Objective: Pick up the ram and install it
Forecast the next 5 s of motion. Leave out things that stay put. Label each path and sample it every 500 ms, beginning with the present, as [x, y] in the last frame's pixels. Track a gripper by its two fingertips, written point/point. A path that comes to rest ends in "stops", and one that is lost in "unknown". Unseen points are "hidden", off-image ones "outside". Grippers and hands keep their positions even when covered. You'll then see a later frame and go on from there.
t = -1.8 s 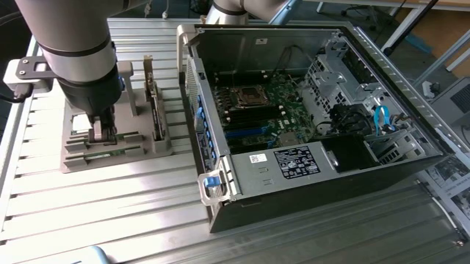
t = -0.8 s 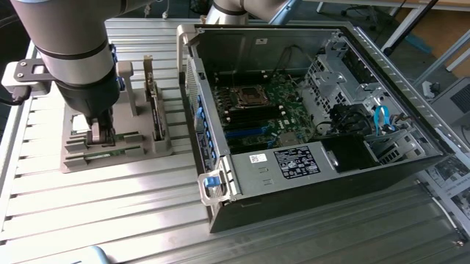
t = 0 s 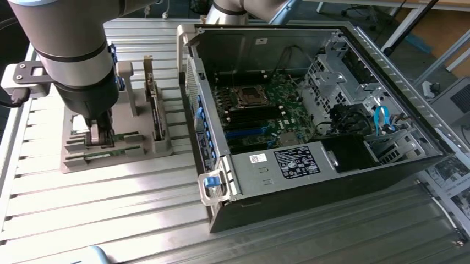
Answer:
gripper: [107, 137]/[107, 146] [107, 137]/[107, 146] [106, 138]/[106, 147] [106, 139]/[106, 148] [106, 140]/[105, 149] [106, 141]/[106, 151] [106, 143]/[106, 152] [106, 144]/[106, 153] stops

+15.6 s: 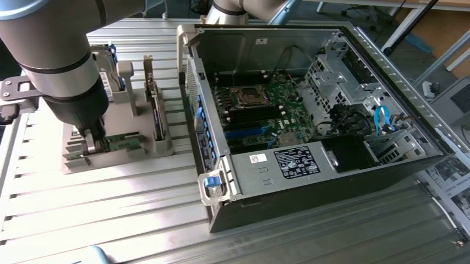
green RAM stick: [101, 148] [101, 147] [100, 146] [99, 145] [98, 144] [98, 143] [97, 141] [96, 140] [95, 139] stops
gripper: [101, 149]/[102, 151] [101, 147]/[101, 149] [100, 146]/[100, 148] [99, 144]/[99, 146] [98, 143]/[99, 145] [98, 141]/[98, 143] [97, 140]/[97, 141] [96, 138]/[97, 140] [96, 137]/[96, 139] stops

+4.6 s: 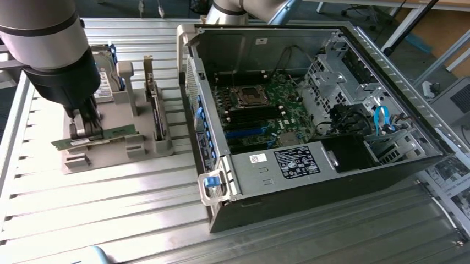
green RAM stick: [94, 137] [93, 136] [93, 134] [92, 133] [92, 133] [91, 131] [91, 130] [90, 130] [90, 128] [89, 127] [88, 125]
gripper: [95, 135]/[95, 137] [94, 134]/[94, 136] [94, 132]/[94, 134] [93, 131]/[93, 133] [92, 130]/[93, 132] [92, 129]/[92, 131] [91, 128]/[92, 130] [91, 127]/[91, 129] [91, 126]/[91, 128] [90, 124]/[90, 126] [89, 122]/[89, 124]

